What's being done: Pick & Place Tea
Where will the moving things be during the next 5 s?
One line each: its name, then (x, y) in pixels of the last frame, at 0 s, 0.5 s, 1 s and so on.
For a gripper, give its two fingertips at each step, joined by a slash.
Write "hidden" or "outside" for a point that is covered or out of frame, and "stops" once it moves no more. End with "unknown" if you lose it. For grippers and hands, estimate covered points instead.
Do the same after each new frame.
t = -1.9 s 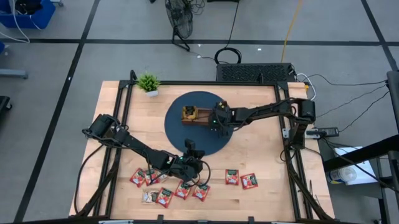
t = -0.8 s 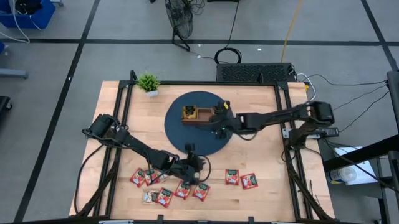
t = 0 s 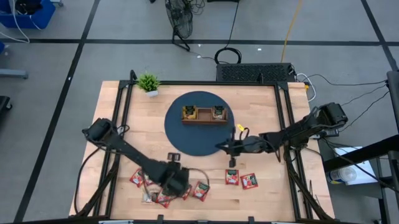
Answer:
beige tea packet: hidden hidden (171, 169) (175, 168) (183, 161) (197, 148) (200, 142) (201, 143) (205, 147) (212, 127) (218, 115)
red tea packet: (152, 177) (152, 175) (153, 174) (156, 174) hidden hidden (161, 176) stops
robot's left gripper: (178, 169)/(176, 177) (161, 171)/(156, 179) (166, 167)/(162, 173) (172, 173)/(170, 177) (184, 169)/(183, 169) (196, 151)/(195, 151) (199, 145)/(199, 145) (199, 146)/(199, 146) (205, 151)/(205, 152) (205, 176)/(204, 180) (188, 169)/(186, 174)
robot's right gripper: (214, 146)/(214, 145) (216, 147)/(216, 147) (216, 150)/(216, 150) (216, 150)/(216, 150) (216, 147)/(216, 147) (210, 146)/(210, 142) (208, 145)/(207, 138) (204, 145)/(204, 140) (201, 146)/(201, 146) (210, 124)/(210, 124) (217, 110)/(217, 110)

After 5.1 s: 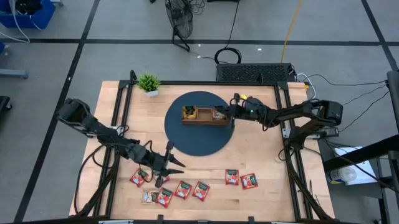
robot's left gripper: (186, 168)/(185, 173) (186, 167)/(184, 172) (186, 166)/(185, 171) (187, 166)/(185, 171) (187, 166)/(185, 172) (187, 166)/(186, 171) (187, 165)/(186, 170) (187, 165)/(186, 170) (187, 165)/(186, 170) (188, 169)/(186, 174) (168, 184)/(170, 190)
robot's right gripper: (217, 110)/(217, 110) (215, 116)/(215, 116) (216, 115)/(216, 114) (215, 113)/(218, 106) (216, 112)/(218, 106) (220, 122)/(220, 122) (219, 115)/(219, 115) (219, 118)/(219, 118) (219, 115)/(219, 115) (216, 125)/(216, 125) (219, 143)/(219, 143)

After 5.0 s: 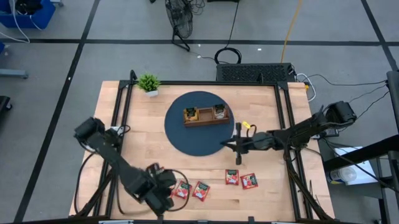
beige tea packet: hidden (150, 197) (153, 194) (154, 192) (154, 191) (153, 189) (165, 166) (185, 125) (201, 132) (211, 114) (216, 101)
robot's left gripper: (168, 184)/(170, 190) (149, 196)/(153, 198) (142, 198)/(151, 200) (149, 192)/(157, 195) (150, 191)/(156, 193) (151, 189)/(151, 189) (159, 161)/(159, 161) (179, 124)/(179, 124) (199, 128)/(199, 128) (207, 111)/(207, 112) (211, 96)/(211, 96)
robot's right gripper: (219, 143)/(219, 143) (223, 152)/(223, 152) (224, 155)/(224, 155) (224, 155)/(224, 155) (224, 155)/(224, 155) (224, 155)/(224, 155) (222, 152)/(222, 152) (215, 136)/(215, 136) (216, 115)/(219, 107) (228, 112)/(232, 105) (222, 112)/(224, 105)

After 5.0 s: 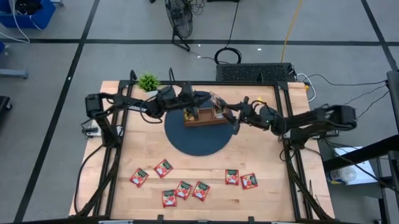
robot's left gripper: (211, 96)/(211, 96) (211, 97)/(211, 97) (212, 99)/(212, 99) (209, 101)/(209, 102) (198, 102)/(198, 102) (193, 105)/(193, 106) stops
robot's right gripper: (222, 112)/(224, 105) (218, 108)/(221, 102) (216, 104)/(216, 104) (219, 100)/(219, 100) (222, 109)/(222, 109) (222, 114)/(222, 114) (222, 114)/(222, 114) (224, 114)/(224, 114) (222, 118)/(222, 118) (220, 118)/(220, 115) (220, 115)/(220, 108)

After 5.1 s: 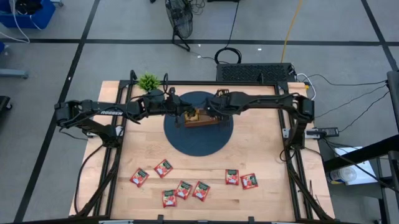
red tea packet: (232, 177) (232, 177) (232, 177) (232, 177) (231, 177) hidden (225, 166) (222, 142) (211, 122) (204, 117) (203, 115)
robot's left gripper: (193, 105)/(193, 107) (190, 110)/(190, 112) (189, 116)/(189, 118) (190, 115)/(190, 117) (190, 114)/(190, 116) (190, 114)/(190, 116) (190, 114)/(190, 117) (190, 114)/(190, 116) (192, 109)/(192, 111) (200, 106)/(201, 111) (201, 103)/(203, 110)
robot's right gripper: (220, 113)/(220, 106) (218, 122)/(218, 115) (227, 164)/(224, 158) (236, 183)/(234, 174) (232, 187)/(231, 179) (232, 186)/(232, 178) (230, 180)/(230, 180) (221, 138)/(221, 138) (206, 123)/(206, 123) (204, 113)/(204, 112) (204, 112)/(204, 111)

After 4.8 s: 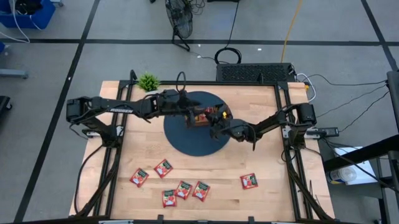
red tea packet: (203, 116) (203, 115) (203, 113) (204, 110) stops
robot's left gripper: (202, 104)/(205, 111) (201, 103)/(203, 109) (203, 106)/(203, 106) (200, 100)/(200, 101) (204, 105)/(204, 105) (208, 108)/(208, 108) (207, 109)/(207, 109) (207, 106)/(207, 107) (207, 102)/(207, 103) (208, 105)/(208, 106) (209, 107)/(209, 109)
robot's right gripper: (204, 112)/(204, 112) (203, 112)/(203, 112) (203, 113)/(203, 112) (203, 119)/(204, 117) (216, 115)/(217, 114) (226, 114)/(226, 113) stops

